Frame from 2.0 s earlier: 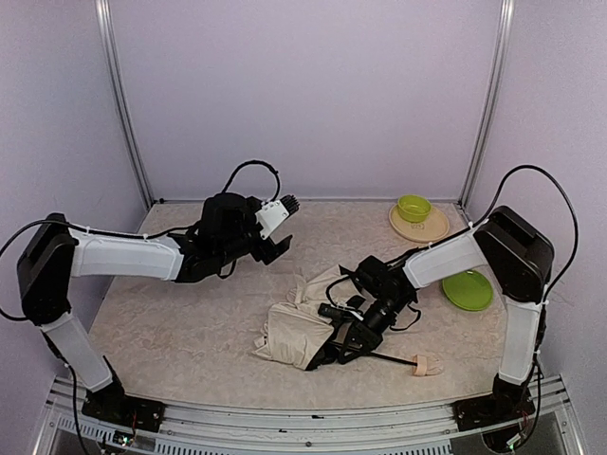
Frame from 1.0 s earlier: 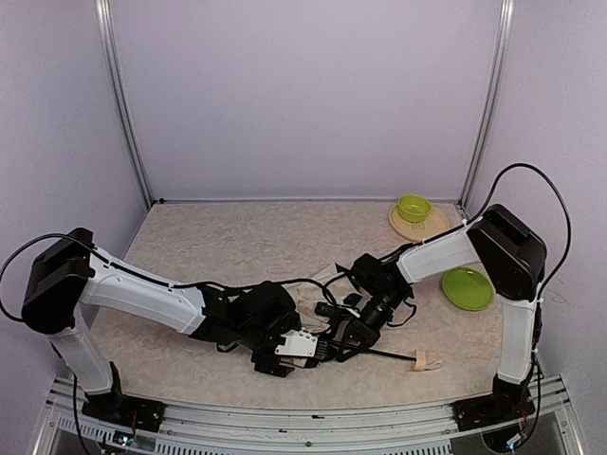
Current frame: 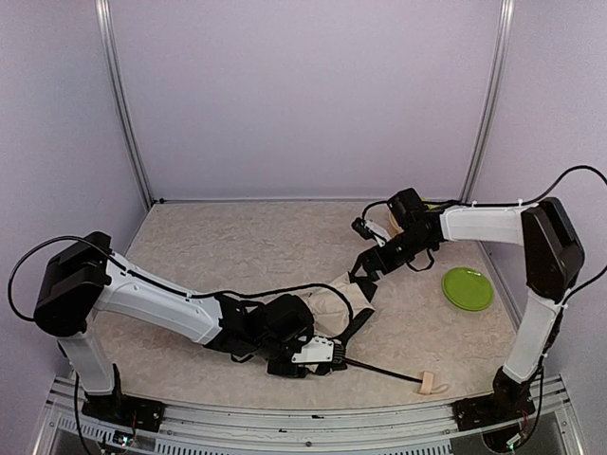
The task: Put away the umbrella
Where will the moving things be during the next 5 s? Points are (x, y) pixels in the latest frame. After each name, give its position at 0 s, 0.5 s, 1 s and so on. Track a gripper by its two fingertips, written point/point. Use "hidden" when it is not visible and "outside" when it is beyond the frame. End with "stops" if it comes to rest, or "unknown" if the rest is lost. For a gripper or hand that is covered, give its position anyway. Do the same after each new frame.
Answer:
beige folding umbrella: (328, 332) (328, 332) (333, 335) (337, 338) (339, 340) (339, 343) (338, 345) (336, 346) stops
robot's left gripper: (309, 348)/(306, 373) (311, 350)/(308, 373) (320, 345)/(319, 367) (324, 346)/(323, 368) (319, 349)/(317, 371) (314, 347)/(314, 370) (316, 342)/(317, 365) (301, 332)/(305, 357) (280, 290)/(294, 308) (283, 310)/(305, 333) (285, 285)/(296, 333)
robot's right gripper: (351, 278)/(370, 269) (333, 297)/(334, 297) (333, 316)/(333, 316) (345, 336)/(345, 336) (349, 342)/(349, 342) (339, 363)/(339, 362) (312, 394)/(312, 393) (318, 387)/(318, 387) (313, 390)/(313, 389) stops

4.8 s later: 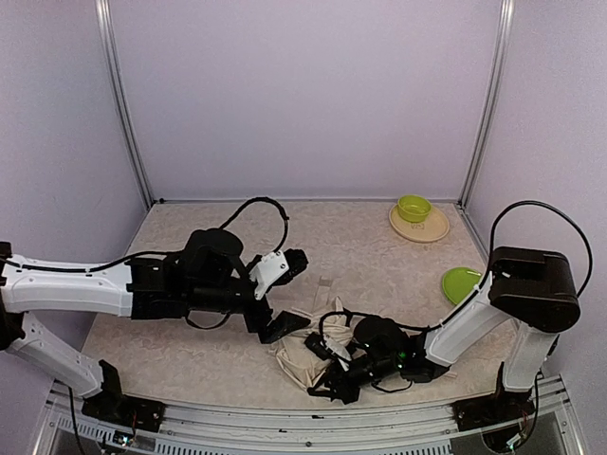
beige folding umbrella: (333, 347) (333, 347) (338, 349) (347, 347) (347, 351) (347, 351) (347, 351) (347, 351) (347, 352) (339, 352) (339, 347)
robot's left gripper: (290, 281)/(307, 322) (290, 318)/(290, 360) (310, 330)/(307, 362) (317, 330)/(317, 350) (316, 329)/(316, 348) (316, 329)/(315, 349) (315, 330)/(314, 351) (315, 330)/(314, 351) (315, 330)/(314, 351) (309, 324)/(309, 348) (280, 294)/(293, 329)
robot's right gripper: (310, 391)/(310, 391) (309, 392)/(309, 392) (312, 392)/(312, 392) (321, 395)/(325, 383) (339, 357)/(341, 341) (324, 304)/(342, 289) (340, 328)/(355, 311) (363, 306)/(379, 289) (339, 346)/(355, 324) (331, 354)/(341, 342) (334, 344)/(339, 338)

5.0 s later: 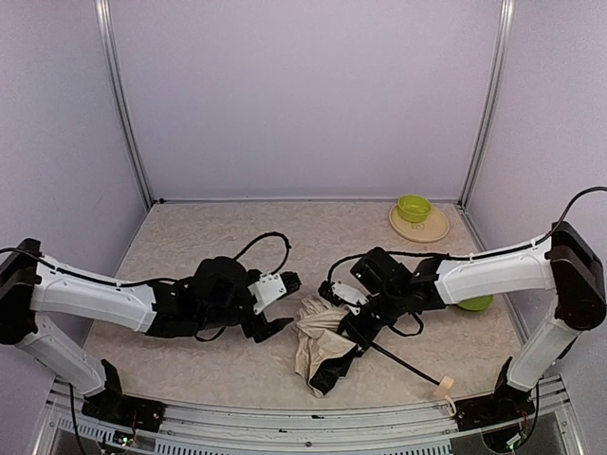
beige folding umbrella: (340, 347) (343, 297) (340, 276) (349, 266) (354, 271) (357, 309) (348, 374) (330, 365) (321, 353) (312, 356) (315, 362)
robot's left gripper: (274, 284)/(291, 318) (268, 288)/(286, 315) (275, 299)/(288, 333) (279, 296)/(290, 346) (320, 323)/(320, 349) (321, 301)/(321, 302) (321, 259)/(321, 259) (308, 308)/(308, 308) (298, 339)/(298, 340) (303, 289)/(304, 289) (301, 347)/(301, 347)
robot's right gripper: (336, 340)/(341, 334) (344, 292)/(350, 285) (339, 283)/(341, 274) (356, 268)/(350, 257) (363, 269)/(356, 258) (361, 309)/(353, 298) (342, 386)/(338, 379) (325, 350)/(325, 345) (312, 345)/(313, 342) (304, 353)/(306, 348) (310, 354)/(311, 351)

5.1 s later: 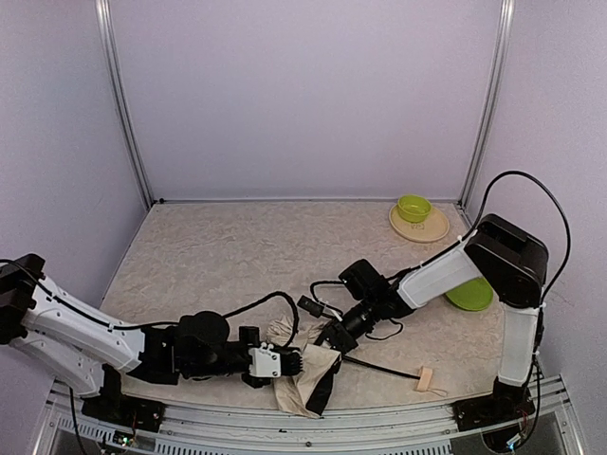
beige folding umbrella: (316, 363) (315, 363) (315, 365) (312, 368) (309, 370) (307, 372) (301, 372) (301, 360) (317, 330) (319, 287) (330, 254)
robot's left gripper: (299, 352)/(299, 352) (309, 363)/(309, 364) (304, 369)/(303, 370) (295, 375)/(295, 376) (290, 375)/(290, 376) (290, 377)/(290, 377) (288, 377)/(288, 377) (285, 359)/(285, 360) (297, 351)/(297, 351) (308, 330)/(308, 333) (302, 312)/(306, 341)
robot's right gripper: (310, 357)/(311, 355) (311, 353)/(314, 351) (315, 344)/(321, 341) (319, 327)/(333, 312) (312, 358)/(326, 331) (308, 363)/(321, 335) (298, 377)/(312, 348) (310, 354)/(315, 348) (324, 314)/(330, 308) (331, 287)/(338, 280) (345, 255)/(351, 244)

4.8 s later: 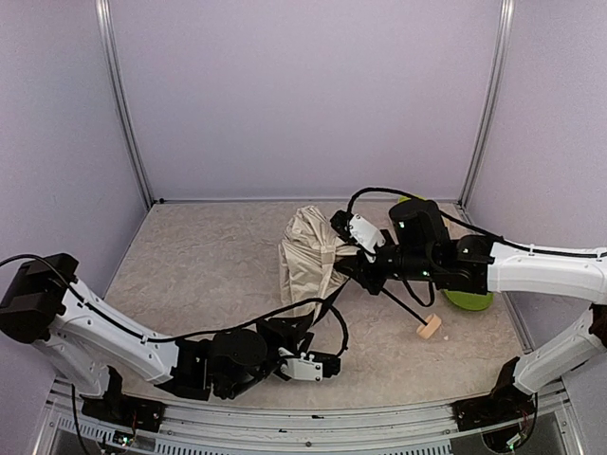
beige folding umbrella: (323, 264) (338, 240) (330, 196) (323, 183) (320, 177) (322, 180) (337, 218) (331, 264) (323, 317) (314, 344) (318, 359)
robot's left gripper: (310, 318)/(311, 334) (279, 314)/(291, 349) (295, 231)/(310, 264) (320, 219)/(336, 254) (342, 246)/(345, 266) (338, 264)/(338, 264) (312, 261)/(312, 261) (322, 229)/(322, 230) (328, 264)/(328, 265) (306, 308)/(306, 309) (297, 335)/(297, 335)
robot's right gripper: (337, 263)/(344, 254) (356, 238)/(361, 226) (348, 186)/(354, 173) (339, 183)/(344, 170) (337, 178)/(342, 164) (341, 180)/(347, 167) (361, 229)/(360, 215) (348, 294)/(344, 282) (336, 336)/(332, 326) (326, 359)/(323, 351) (331, 371)/(328, 362)

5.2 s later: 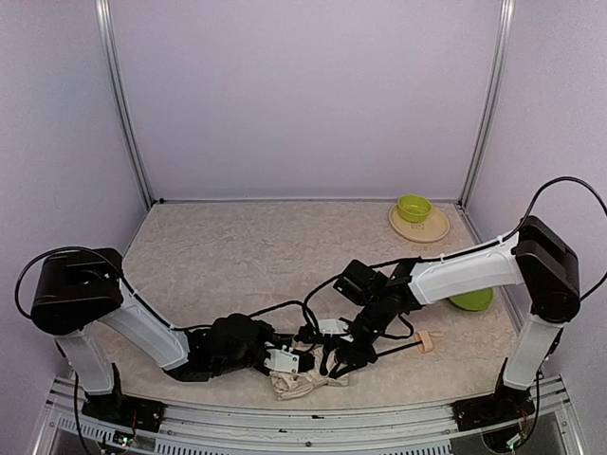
beige folding umbrella: (320, 365) (318, 360) (311, 352) (311, 351) (311, 351) (311, 351) (312, 351) (324, 352) (325, 357) (328, 361) (332, 365)
robot's left gripper: (296, 338)/(296, 339) (288, 312)/(291, 332) (249, 277)/(264, 309) (236, 220)/(262, 247) (296, 332)/(290, 380) (301, 331)/(289, 373) (300, 343)/(295, 363) (305, 355)/(301, 368) (303, 360)/(299, 373) (305, 358)/(301, 371) (309, 359)/(306, 372)
robot's right gripper: (331, 372)/(329, 363) (329, 371)/(329, 363) (318, 361)/(320, 354) (318, 359)/(320, 352) (318, 356)/(321, 350) (318, 356)/(320, 349) (319, 356)/(321, 349) (342, 335)/(346, 323) (352, 300)/(363, 292) (329, 330)/(338, 324) (333, 340)/(333, 340)

